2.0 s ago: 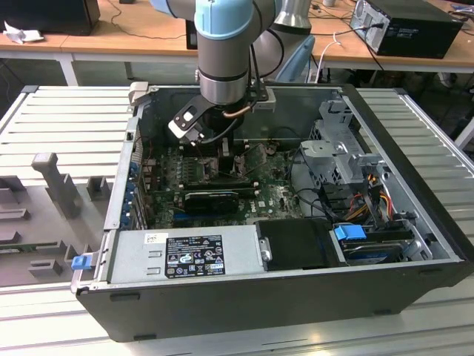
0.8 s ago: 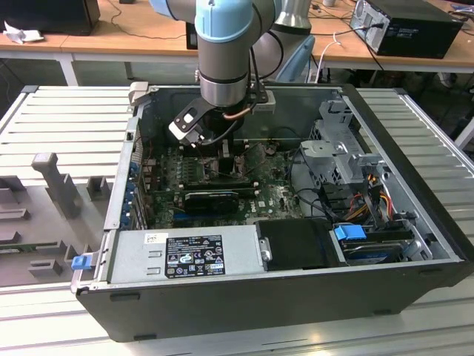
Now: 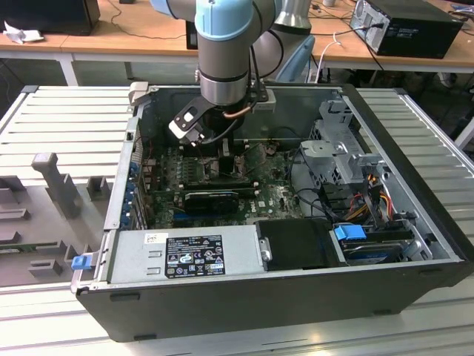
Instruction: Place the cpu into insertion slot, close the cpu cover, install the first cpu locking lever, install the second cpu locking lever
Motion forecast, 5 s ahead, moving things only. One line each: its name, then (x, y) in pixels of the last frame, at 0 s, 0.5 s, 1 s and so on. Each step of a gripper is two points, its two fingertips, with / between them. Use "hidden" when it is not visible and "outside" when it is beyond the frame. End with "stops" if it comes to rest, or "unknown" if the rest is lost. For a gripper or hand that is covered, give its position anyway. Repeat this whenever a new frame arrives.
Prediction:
gripper: (224, 178)/(223, 160) (224, 174)/(223, 161) (224, 167)/(224, 165) (224, 165)/(224, 165) (224, 164)/(224, 164) (226, 164)/(226, 164) (227, 164)/(227, 164) (228, 161)/(228, 161) stops

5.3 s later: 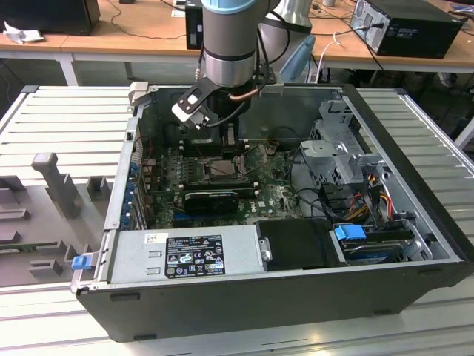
gripper: (228, 158)/(228, 158) (231, 158)/(231, 158) (233, 158)/(233, 158) (233, 158)/(233, 158) (234, 158)/(234, 158) (235, 156)/(235, 155) (237, 156)/(237, 155) (239, 156)/(239, 155) (242, 155)/(242, 155) stops

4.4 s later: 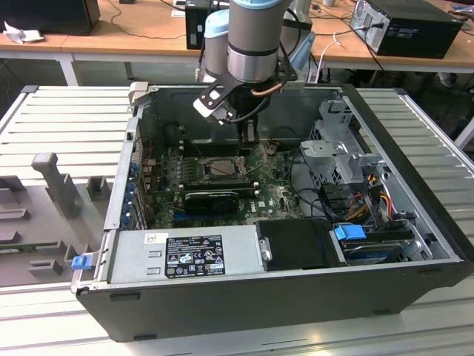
gripper: (243, 155)/(243, 155) (245, 155)/(245, 155) (246, 154)/(246, 154) (248, 153)/(248, 153) (250, 153)/(250, 153) (251, 153)/(251, 153) (253, 153)/(253, 153) (255, 153)/(255, 153) (257, 153)/(257, 153) (258, 153)/(258, 153) (261, 153)/(261, 153)

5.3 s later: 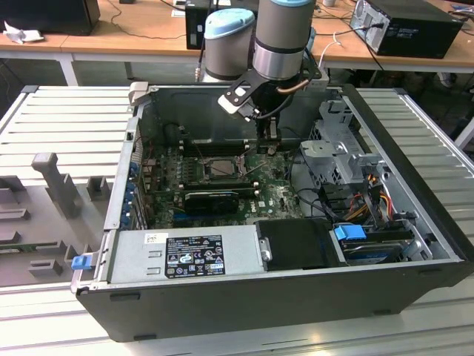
gripper: (262, 153)/(262, 153) (266, 153)/(266, 153) (274, 153)/(274, 152) (276, 154)/(276, 154) (275, 155)/(275, 155) (274, 155)/(274, 155) (273, 155)/(273, 155) (272, 155)/(272, 155) stops

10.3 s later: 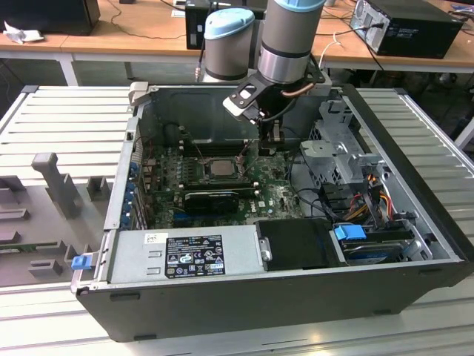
metal CPU socket cover: (248, 156) (248, 156) (247, 156) (245, 156) (244, 156) (242, 156) (238, 156) (234, 157) (231, 159) (229, 162) (226, 164)
gripper: (263, 155)/(262, 155) (262, 155)/(262, 155) (262, 155)/(262, 155) (260, 155)/(260, 155) (257, 155)/(256, 155) (252, 156)/(252, 155) (246, 156)/(245, 156) (239, 158)/(239, 157) (236, 161)/(236, 160) (232, 161)/(232, 161) (230, 161)/(230, 161)

